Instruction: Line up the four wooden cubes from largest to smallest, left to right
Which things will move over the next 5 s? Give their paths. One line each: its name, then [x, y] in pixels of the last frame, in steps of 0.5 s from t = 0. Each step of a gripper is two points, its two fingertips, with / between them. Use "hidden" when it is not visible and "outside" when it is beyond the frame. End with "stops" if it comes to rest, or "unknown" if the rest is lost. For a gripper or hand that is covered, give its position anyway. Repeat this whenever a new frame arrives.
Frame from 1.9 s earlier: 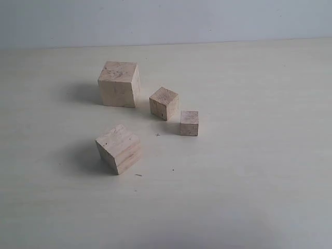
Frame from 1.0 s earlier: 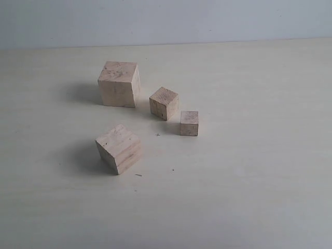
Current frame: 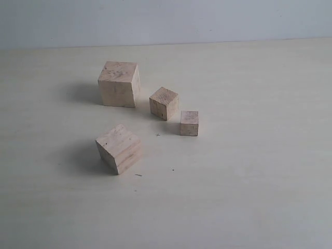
largest wooden cube: [119, 84] [119, 84] [119, 84] [119, 84] [119, 84] [119, 84] [113, 91] [87, 96] [86, 107] [104, 123] [107, 118]
second-largest wooden cube: [118, 149] [118, 149] [118, 149] [118, 149] [118, 149] [118, 149] [118, 149] [118, 149] [122, 151] [129, 154] [130, 154]
robot's right gripper: outside [196, 76]/[196, 76] [191, 47]/[194, 46] [158, 59]/[182, 34] [122, 82]/[139, 51] [119, 86]/[135, 56] [117, 96]/[128, 72] [92, 73]/[102, 47] [53, 126]/[58, 91] [83, 134]/[90, 104] [89, 129]/[95, 98]

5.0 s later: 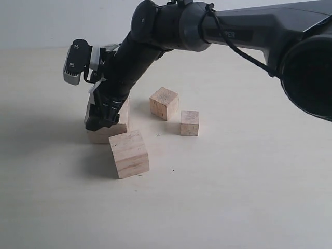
second-largest wooden cube: [130, 154] [130, 154] [130, 154] [130, 154] [130, 154] [130, 154] [130, 154] [130, 154] [130, 154] [131, 154] [139, 154]
robot's right gripper: [89, 129]/[95, 98] [90, 130]/[96, 99] [84, 123]/[92, 86] [83, 103]/[97, 67] [97, 132]/[106, 97] [94, 128]/[107, 94] [87, 105]/[99, 67] [126, 120]/[129, 80] [137, 157]/[136, 116] [133, 166]/[134, 125] [134, 164]/[135, 135]

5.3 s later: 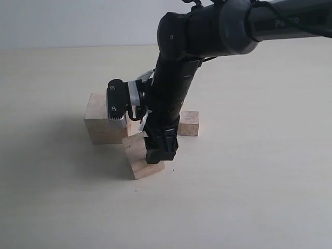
second-largest wooden cube: [144, 155] [144, 141] [145, 128] [144, 124] [142, 122] [141, 121] stops
robot's right gripper: [150, 163]/[146, 134] [157, 131]/[158, 105] [151, 136]/[153, 111] [148, 130]/[151, 105] [145, 132]/[150, 108] [143, 132]/[149, 107] [142, 134]/[149, 107] [146, 89]/[164, 51] [164, 98]/[184, 69] [161, 108]/[182, 81] [167, 112]/[179, 97]

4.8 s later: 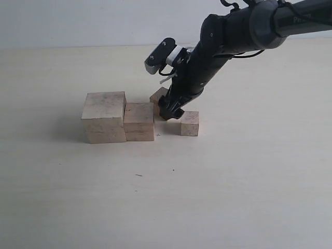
largest wooden cube: [104, 117] [104, 117] [104, 117] [104, 117] [103, 117] [100, 117] [99, 117] [96, 117] stops
second-largest wooden cube: [139, 121] [139, 121] [139, 121] [139, 121] [138, 121] [136, 120] [134, 121] [131, 122] stops
second-smallest wooden cube: [164, 103] [166, 105] [170, 115] [173, 125] [170, 123] [163, 119] [161, 119] [157, 120] stops
smallest wooden cube: [189, 123] [189, 123] [195, 125] [202, 127] stops
robot's right gripper: [163, 116]/[183, 90] [169, 115]/[181, 99] [186, 118]/[194, 99] [184, 134]/[185, 114] [181, 138]/[181, 118] [172, 133]/[175, 114] [172, 133]/[172, 114] [168, 134]/[168, 115] [166, 135]/[166, 116] [165, 138]/[168, 115] [166, 139]/[171, 113]

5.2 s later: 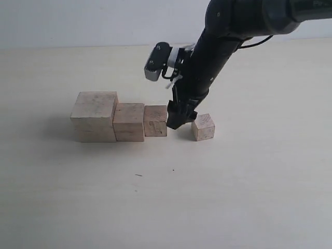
smallest wooden cube: [203, 127] [203, 127] [203, 127] [203, 127] [202, 127] [200, 127] [182, 121] [175, 121] stops
robot's right gripper: [170, 127]/[179, 102] [181, 100]/[198, 84] [192, 100]/[223, 87] [186, 134]/[216, 124] [195, 137]/[213, 130] [208, 143]/[210, 127] [190, 133]/[187, 115] [181, 134]/[180, 116] [180, 135]/[181, 110] [195, 117]/[199, 104] [191, 114]/[192, 114]

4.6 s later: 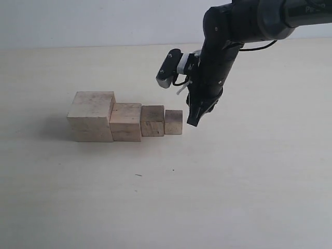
robot's right gripper: [194, 117]/[198, 108] [188, 115]/[188, 115] [188, 127]/[188, 127] [185, 124]/[185, 124] [200, 106]/[200, 106] [187, 74]/[187, 73] [209, 62]/[209, 62] [238, 46]/[238, 46] outside outside outside

